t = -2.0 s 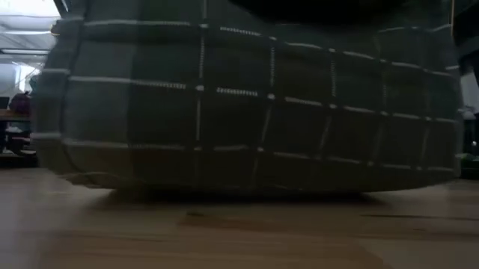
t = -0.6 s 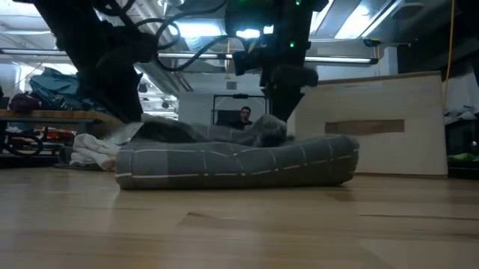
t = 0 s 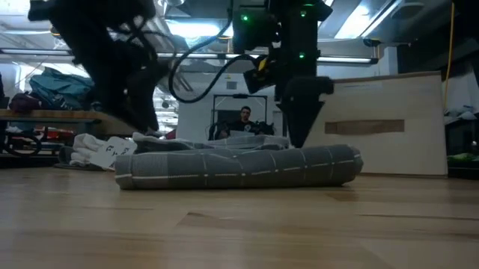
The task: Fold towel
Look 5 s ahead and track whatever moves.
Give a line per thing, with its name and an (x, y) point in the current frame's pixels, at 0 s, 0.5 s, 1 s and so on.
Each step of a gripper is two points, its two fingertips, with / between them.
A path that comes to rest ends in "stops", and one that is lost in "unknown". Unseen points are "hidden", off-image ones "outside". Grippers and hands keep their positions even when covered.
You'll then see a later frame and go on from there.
robot's left gripper: (146, 131)/(156, 130) (147, 124)/(150, 120) (144, 150)/(146, 149) (161, 145)/(163, 145) (161, 147)/(167, 149) (169, 142)/(176, 143) (175, 91)/(177, 83) (134, 78)/(125, 64) (138, 68)/(128, 52) (159, 123)/(149, 114) (162, 134)/(154, 127)
robot's right gripper: (296, 140)/(292, 138) (288, 138)/(285, 139) (259, 141)/(259, 139) (249, 145)/(251, 140) (265, 147)/(267, 144) (291, 124)/(290, 124) (319, 35)/(312, 48) outside/(327, 1) (365, 26)/(366, 33) (349, 72)/(354, 81) (360, 114)/(353, 118)

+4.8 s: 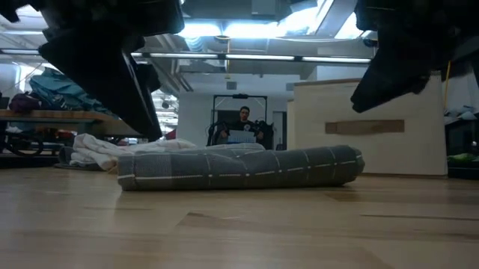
grey checked towel: (239, 167) (239, 167) (239, 167) (244, 169) (249, 171) (254, 173) (245, 126) (265, 101) (261, 115) (254, 112) (247, 140)
robot's left gripper: (157, 135)/(147, 127) (158, 139)/(149, 133) (161, 140)/(155, 134) (154, 153)/(144, 152) (149, 190)/(139, 195) (133, 189)/(132, 189) outside outside (144, 48)/(144, 48) outside (91, 72)/(91, 72)
robot's right gripper: (351, 95)/(354, 102) (352, 129)/(343, 128) (335, 126)/(328, 124) (346, 157)/(334, 150) (352, 176)/(338, 169) (377, 188)/(375, 188) outside (452, 21)/(449, 23) (386, 68)/(385, 68) outside (450, 78)/(447, 80)

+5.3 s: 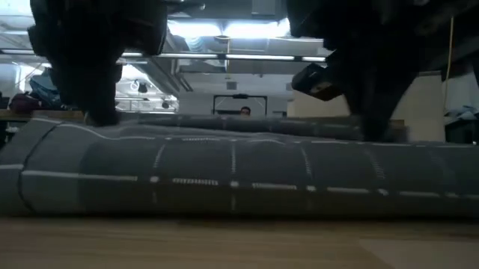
robot's left gripper: (107, 125)/(107, 124) (116, 152)/(119, 146) (134, 136)/(141, 132) (160, 64)/(164, 55) (145, 8)/outside (143, 9)/outside (143, 9)/outside (143, 9)/outside (143, 9)/outside (130, 15)/(131, 0) (123, 81)/(129, 70)
robot's right gripper: (383, 128)/(381, 129) (338, 139)/(320, 136) (341, 128)/(325, 124) (304, 73)/(295, 79) outside (327, 6)/(329, 23) (307, 18)/(311, 40) outside outside/(367, 22) (373, 49)/(384, 81) (418, 87)/(449, 119)

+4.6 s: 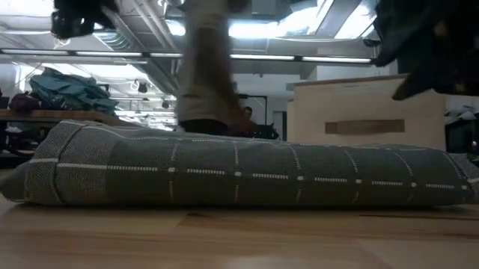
grey checked towel: (239, 168) (239, 168) (229, 170) (205, 171) (184, 169) (163, 166) (157, 166) (157, 166) (164, 165) (176, 164) (186, 163)
robot's left gripper: (118, 26)/(119, 11) (133, 92)/(138, 82) (140, 154)/(145, 149) (98, 173)/(101, 166) (105, 173)/(112, 168) (130, 170)/(138, 171) (141, 125)/(144, 123) (144, 105)/(144, 105) (146, 170)/(146, 170) (155, 175)/(156, 175) (166, 171)/(166, 171)
robot's right gripper: (375, 58)/(391, 89) (430, 89)/(464, 122) (439, 164)/(478, 190) (348, 169)/(378, 186) (267, 145)/(288, 160) (259, 143)/(276, 156) (237, 113)/(250, 131) (254, 115)/(271, 137) (268, 136)/(272, 139) (243, 168)/(243, 168) (232, 151)/(233, 151)

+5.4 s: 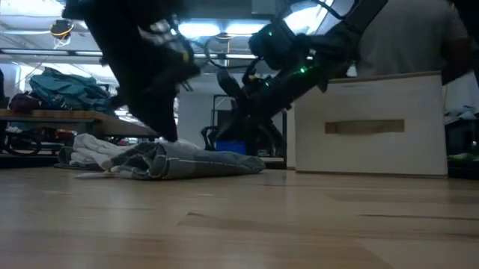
grey checked towel: (186, 162) (186, 162) (186, 162) (186, 162) (186, 162) (186, 162) (185, 162) (182, 160) (179, 157) (175, 148) (162, 117)
robot's left gripper: (174, 143)/(174, 143) (173, 117)/(175, 117) (174, 121)/(185, 119) (155, 134)/(165, 133) (143, 139)/(152, 139) (159, 138)/(169, 137) (154, 159)/(163, 160) (161, 172)/(169, 172) (166, 172)/(167, 172) (163, 145)/(163, 145) (155, 105)/(155, 105)
robot's right gripper: (217, 134)/(219, 136) (197, 100)/(198, 102) (238, 107)/(240, 108) (231, 116)/(239, 123) (238, 124)/(255, 136) (236, 148)/(254, 159) (229, 151)/(246, 163) (222, 159)/(237, 171) (220, 167)/(223, 169) (195, 135)/(195, 136) (183, 91)/(183, 91)

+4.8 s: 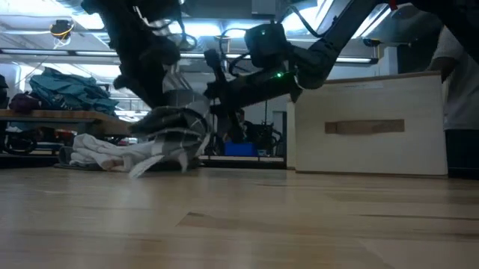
grey checked towel: (172, 127) (143, 97) (126, 107) (124, 127) (135, 138) (138, 139) (140, 140) (141, 140) (140, 140) (127, 144) (114, 142)
white checked towel: (136, 154) (136, 154) (136, 154) (138, 155) (143, 156) (145, 158) (145, 158) (145, 158) (145, 158) (136, 160) (122, 160)
dark folded towel: (129, 162) (129, 162) (129, 162) (130, 163) (135, 164) (136, 164) (136, 164) (136, 164) (136, 164) (128, 165) (112, 166)
robot's left gripper: (162, 114)/(162, 114) (132, 93)/(132, 93) (110, 88)/(110, 88) (104, 115)/(104, 115) (125, 136)/(125, 136) (121, 142)/(124, 144) (128, 118)/(131, 119) (129, 113)/(131, 113) (132, 136)/(132, 136) (108, 154)/(108, 154) (92, 158)/(92, 158)
robot's right gripper: (187, 105)/(187, 106) (166, 67)/(166, 67) (147, 85)/(148, 86) (158, 105)/(159, 106) (178, 121)/(181, 124) (183, 134)/(192, 140) (192, 119)/(197, 123) (170, 104)/(171, 105) (162, 122)/(162, 122) (170, 139)/(170, 139) (178, 140)/(178, 141)

